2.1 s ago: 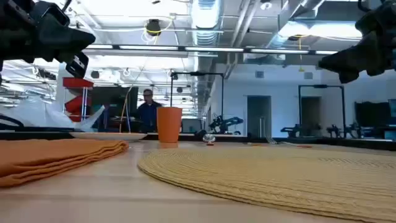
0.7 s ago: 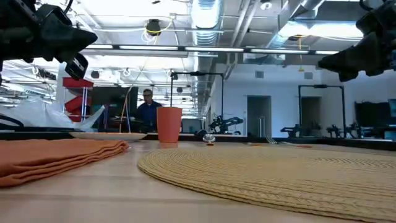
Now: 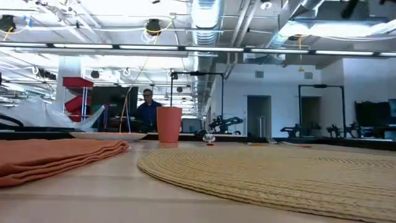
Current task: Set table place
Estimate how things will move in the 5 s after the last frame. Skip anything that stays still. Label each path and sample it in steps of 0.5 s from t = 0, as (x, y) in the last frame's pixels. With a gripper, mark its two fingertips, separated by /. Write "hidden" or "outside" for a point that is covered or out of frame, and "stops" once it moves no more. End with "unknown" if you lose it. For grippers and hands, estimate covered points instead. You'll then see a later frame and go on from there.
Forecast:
orange cloth napkin: (46, 157) (46, 157) (46, 157) (46, 157) (46, 157) (46, 157) (46, 157) (46, 157) (46, 157) (49, 151) (57, 143)
left gripper: outside (72, 48)/(74, 48) (56, 75)/(59, 75) (41, 102)/(44, 101) (25, 129)/(28, 128) (16, 134)/(18, 133) (6, 139)/(8, 137) (0, 141)/(1, 139) (0, 133)/(1, 132) (27, 114)/(30, 112) (82, 102)/(86, 100)
right gripper: outside (307, 29)/(310, 34) (306, 37)/(310, 43) (305, 45)/(311, 51) (304, 53)/(311, 59) stops

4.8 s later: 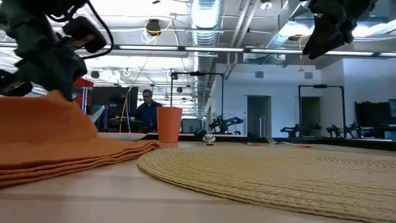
orange cloth napkin: (53, 144) (62, 141) (68, 142) (73, 145) (84, 144) (111, 139) (116, 139) (114, 141) (112, 143) (110, 144) (122, 145)
left gripper: (68, 101)/(71, 99) (104, 103)/(108, 100) (132, 105)/(136, 102) (145, 117)/(149, 112) (156, 117)/(160, 112) (172, 103)/(179, 97) (162, 109)/(171, 104) (145, 122)/(157, 117) (127, 135)/(143, 131) (116, 139)/(136, 136) (126, 140)/(146, 137)

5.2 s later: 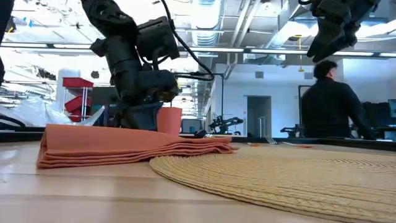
orange cloth napkin: (127, 146) (84, 146) (65, 143) (65, 140) (57, 118) (132, 83) (88, 94) (57, 130) (80, 175) stops
left gripper: (131, 140)/(152, 138) (99, 139)/(113, 138) (85, 131)/(90, 129) (84, 118)/(88, 116) (88, 74)/(92, 72) (140, 23)/(144, 21) outside outside outside outside (15, 66)/(27, 71)
right gripper: (308, 56)/(315, 62) (308, 56)/(315, 62) (308, 56)/(315, 62) (308, 56)/(315, 62) (308, 56)/(315, 62) (308, 56)/(315, 62) (308, 58)/(315, 65) (307, 64)/(314, 70) (302, 74)/(308, 77) (297, 79)/(300, 81) (321, 91)/(326, 93)

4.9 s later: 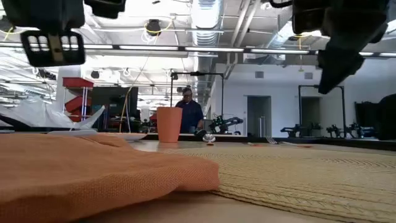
orange cloth napkin: (80, 175) (80, 175) (71, 172) (62, 151) (54, 146) stops
left gripper: (0, 56)/(12, 62) (73, 108)/(87, 105) (49, 166)/(57, 162) (81, 142)/(86, 140) (99, 129)/(103, 128) (102, 112)/(111, 115) (105, 95)/(118, 103) (95, 92)/(121, 97) (100, 129)/(126, 126) (87, 123)/(119, 124) (92, 128)/(123, 131)
right gripper: (319, 92)/(324, 94) (325, 87)/(331, 89) (326, 87)/(332, 89) (326, 87)/(332, 89) (319, 85)/(324, 87) (321, 83)/(327, 85) (324, 81)/(329, 84) (324, 81)/(330, 84) (329, 81)/(335, 83) (332, 81)/(338, 83) (333, 80)/(340, 82)

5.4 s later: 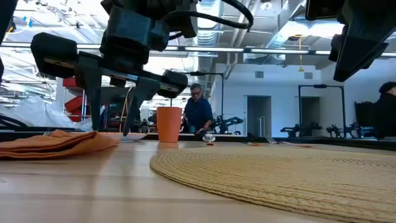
orange cloth napkin: (54, 146) (79, 144) (112, 140) (137, 125) (159, 106) (161, 96) (145, 114) (128, 106) (151, 96) (140, 106) (152, 78)
left gripper: (96, 131)/(125, 136) (112, 127)/(132, 132) (143, 113)/(150, 113) (160, 93)/(164, 91) (172, 72)/(175, 70) (167, 62)/(170, 60) (143, 85)/(146, 83) (142, 56)/(145, 53) (150, 60)/(153, 57) (124, 75)/(128, 72) (135, 50)/(139, 47)
right gripper: (334, 79)/(342, 82) (338, 81)/(346, 83) (344, 84)/(352, 86) (345, 84)/(353, 86) (345, 84)/(353, 87) (347, 85)/(355, 87) (349, 85)/(358, 87) (352, 81)/(360, 83) (363, 81)/(372, 83) (364, 82)/(373, 84) (355, 83)/(364, 85)

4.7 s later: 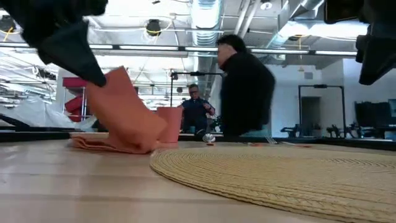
orange cloth napkin: (123, 118) (176, 46) (140, 107) (79, 147) (42, 149) (21, 154) (6, 162) (7, 158) (10, 146) (6, 140) (6, 140)
left gripper: (101, 86)/(105, 82) (163, 20)/(166, 18) (149, 79)/(153, 76) (41, 140)/(44, 137) outside outside outside outside outside outside outside
right gripper: (360, 82)/(369, 85) (351, 83)/(359, 85) (377, 79)/(386, 81) (367, 79)/(376, 81) (358, 81)/(367, 83) (357, 84)/(366, 86) (355, 88)/(363, 90) (356, 96)/(365, 99) (358, 128)/(366, 129) (345, 131)/(353, 131) (323, 131)/(332, 134)

